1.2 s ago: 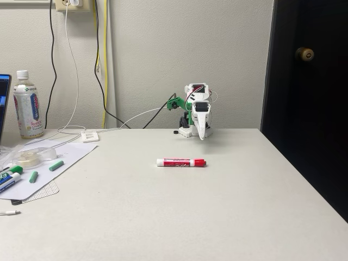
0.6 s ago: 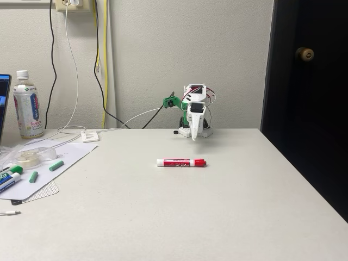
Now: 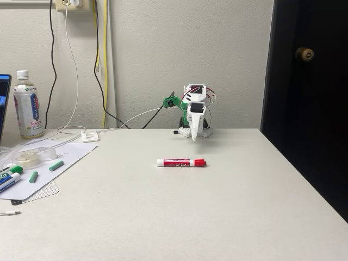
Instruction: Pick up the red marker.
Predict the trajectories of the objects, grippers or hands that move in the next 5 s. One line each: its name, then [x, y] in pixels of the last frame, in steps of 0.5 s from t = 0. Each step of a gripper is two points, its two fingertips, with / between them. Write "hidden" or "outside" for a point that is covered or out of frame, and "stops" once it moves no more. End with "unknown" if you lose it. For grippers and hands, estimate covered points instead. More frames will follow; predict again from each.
white robot gripper: [194, 140]/[194, 139] [194, 140]/[194, 139] [194, 140]/[194, 139] [194, 140]/[194, 139] [191, 130]/[191, 129] [188, 121]/[188, 120] [184, 111]/[185, 110] [182, 127]/[183, 125] [179, 144]/[180, 141] [177, 160]/[178, 157] [175, 167]/[177, 162]

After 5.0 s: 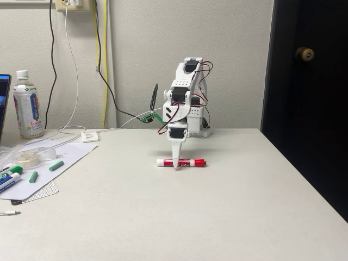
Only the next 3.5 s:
red marker: [182, 163] [182, 163] [183, 157] [185, 151] [193, 124] [200, 98] [205, 91] [207, 97]
white robot gripper: [175, 167]/[177, 162] [176, 167]/[177, 163] [177, 161]/[178, 158] [179, 154]/[181, 151] [187, 126]/[188, 126] [195, 97]/[195, 101] [199, 89]/[199, 95] [202, 94]/[201, 101]

